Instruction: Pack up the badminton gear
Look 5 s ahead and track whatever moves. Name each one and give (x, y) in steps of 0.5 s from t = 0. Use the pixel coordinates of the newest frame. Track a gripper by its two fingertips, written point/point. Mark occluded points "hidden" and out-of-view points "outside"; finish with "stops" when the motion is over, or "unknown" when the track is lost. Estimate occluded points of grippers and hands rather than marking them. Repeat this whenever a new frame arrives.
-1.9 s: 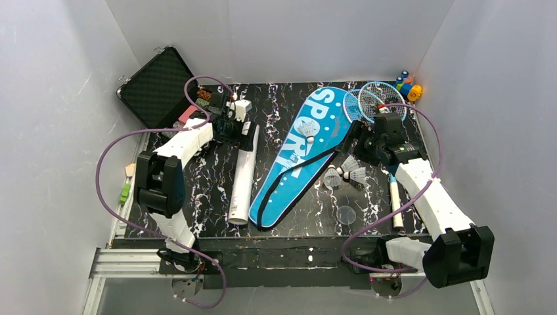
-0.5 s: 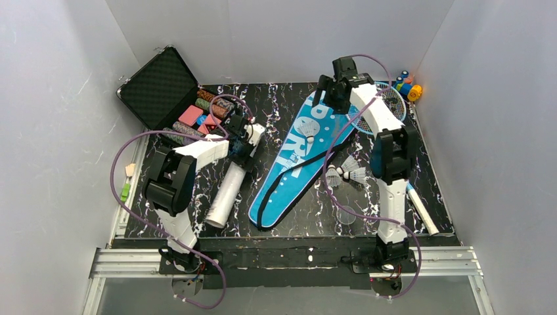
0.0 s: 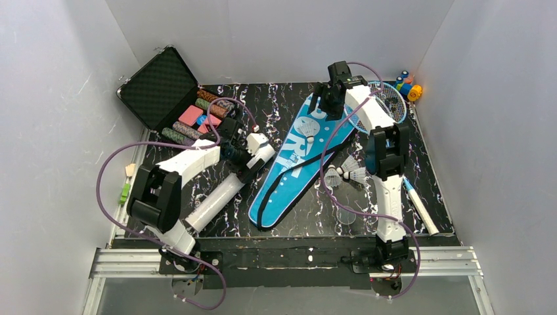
white shuttlecock tube: (231, 189) (231, 189) (231, 189) (230, 185) (232, 179) (236, 170) (241, 180) (247, 183) (250, 180) stops
white shuttlecock: (307, 129) (307, 129) (312, 133) (312, 136) (313, 140) (319, 135) (329, 138) (322, 139) (316, 143) (310, 145) hidden
robot's left gripper: (238, 165)/(251, 181) (230, 171)/(243, 189) (215, 189)/(227, 209) (218, 185)/(226, 202) (219, 184)/(226, 199) (223, 165)/(231, 182) (229, 180)/(236, 198) (235, 182)/(241, 201) (237, 180)/(242, 198) (238, 178)/(243, 197) (241, 177)/(246, 196)
robot's right gripper: (309, 112)/(326, 119) (306, 115)/(321, 122) (313, 129)/(321, 132) (319, 132)/(320, 133) (320, 146)/(320, 146) (330, 131)/(330, 131) (343, 137)/(343, 137) (334, 135)/(334, 135) (326, 146)/(326, 146) (325, 142)/(328, 150) (316, 144)/(321, 152)

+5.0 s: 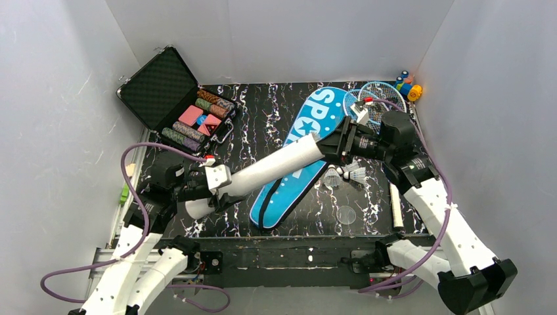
white shuttlecock tube: (253, 178) (257, 177) (250, 188) (244, 193) (241, 193) (242, 192) (243, 190) (242, 196) (240, 198) stops
robot's left gripper: (241, 177)/(246, 196) (246, 176)/(250, 195) (255, 177)/(257, 205) (258, 187)/(259, 204) (255, 192)/(255, 207) (259, 184)/(258, 199) (259, 183)/(258, 199) (254, 196)/(254, 210) stops
robot's right gripper: (309, 148)/(313, 154) (301, 154)/(303, 156) (290, 163)/(292, 165) (278, 169)/(280, 170) (278, 166)/(290, 166) (300, 164)/(311, 163) (291, 171)/(301, 170) (315, 153)/(330, 156) (321, 179)/(333, 191) (327, 172)/(336, 182) (333, 173)/(337, 177)

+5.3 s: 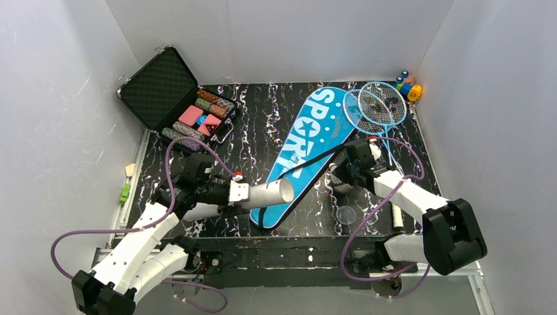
white shuttlecock: (339, 178) (327, 172) (312, 188) (295, 196) (285, 196) hidden hidden hidden hidden hidden hidden
robot's right gripper: (335, 172)/(335, 172) (325, 171)/(325, 171) (317, 191)/(317, 191) (299, 200)/(299, 200) (284, 196)/(290, 192) (296, 191)/(303, 186) (291, 189)/(302, 185) (277, 190)/(291, 187) (330, 144)/(345, 150) (358, 162)/(373, 174) (360, 168)/(371, 178)

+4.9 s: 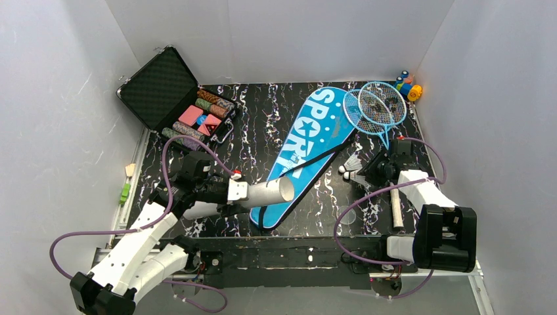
white shuttlecock: (356, 178) (354, 176) (312, 173) (296, 185) (286, 186) (285, 186) (284, 186) hidden hidden hidden hidden
robot's right gripper: (359, 172)/(364, 178) (356, 168)/(356, 168) (320, 169)/(320, 169) (297, 184)/(297, 184) (282, 179)/(291, 178) (294, 176)/(307, 175) (288, 186)/(304, 185) (279, 185)/(295, 184) (334, 139)/(348, 149) (356, 147)/(370, 159) (347, 158)/(359, 168)

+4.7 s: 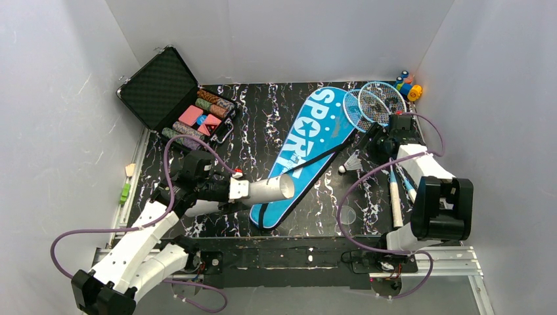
white shuttlecock: (350, 164) (349, 169) (348, 172) (348, 172) (331, 178) (312, 184) (298, 187) (291, 188) (285, 189) (283, 188) hidden
robot's right gripper: (355, 146)/(368, 158) (345, 162)/(357, 171) (345, 167)/(349, 170) (345, 169)/(345, 169) (318, 161)/(318, 161) (301, 181)/(301, 181) (305, 189)/(305, 189) (283, 194)/(288, 193) (292, 187)/(303, 183) (291, 189)/(307, 186) (281, 187)/(296, 184)

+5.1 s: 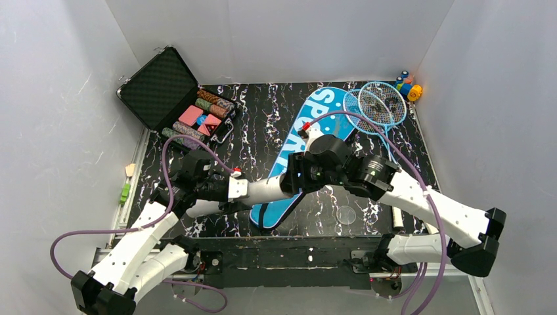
clear round tube lid: (346, 215) (346, 215) (346, 215) (346, 215) (346, 215) (345, 214) (327, 195) (312, 186) (296, 184) (289, 184) (285, 186)
robot's right gripper: (280, 188)/(294, 185) (279, 181)/(294, 179) (319, 190)/(331, 192) (331, 209)/(342, 212) (334, 210)/(343, 212) (333, 213)/(336, 213) (328, 201)/(328, 201) (306, 188)/(306, 188) (293, 186)/(293, 186) (286, 185)/(286, 185) (285, 188)/(285, 188)

